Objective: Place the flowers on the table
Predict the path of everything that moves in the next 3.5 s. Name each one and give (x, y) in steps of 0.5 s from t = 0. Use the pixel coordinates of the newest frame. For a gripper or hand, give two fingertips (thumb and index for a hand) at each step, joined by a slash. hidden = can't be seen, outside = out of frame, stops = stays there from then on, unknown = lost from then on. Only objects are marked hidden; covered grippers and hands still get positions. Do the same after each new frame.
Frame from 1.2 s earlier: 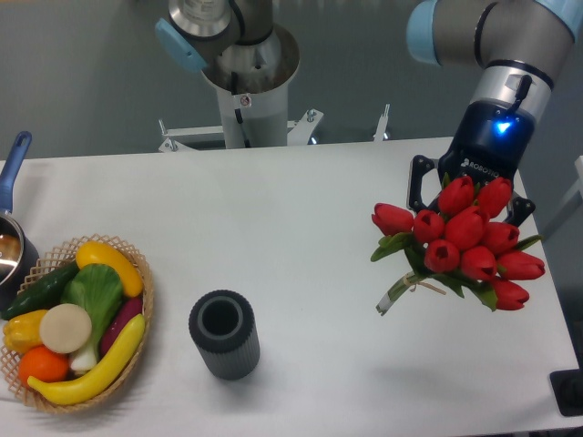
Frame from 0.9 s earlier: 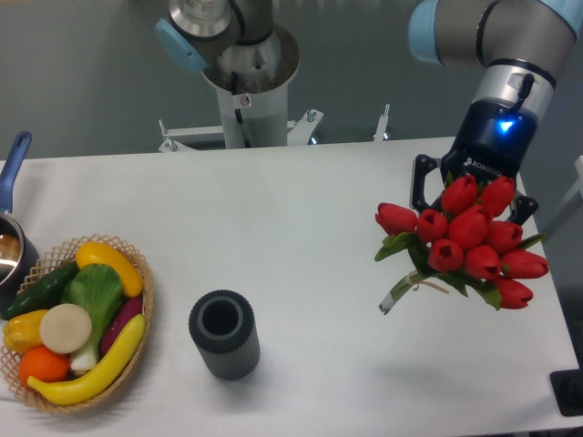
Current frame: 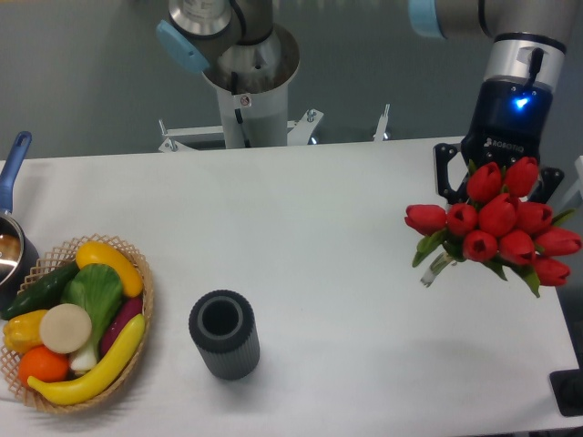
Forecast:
red tulip bouquet: (493, 226) (480, 249) (447, 270) (423, 292) (407, 318) (390, 339) stops
dark grey ribbed vase: (225, 334) (225, 334) (227, 326) (229, 307) stops
human hand: outside (240, 407)/(211, 409) (240, 371)/(220, 367) (242, 379)/(230, 356) outside outside outside outside
gripper: (497, 244)/(454, 234) (490, 250)/(453, 246) (466, 255)/(435, 249) (446, 267)/(419, 258) (435, 288)/(410, 278) (420, 309)/(396, 298) (450, 314)/(399, 292) (497, 289)/(438, 270)

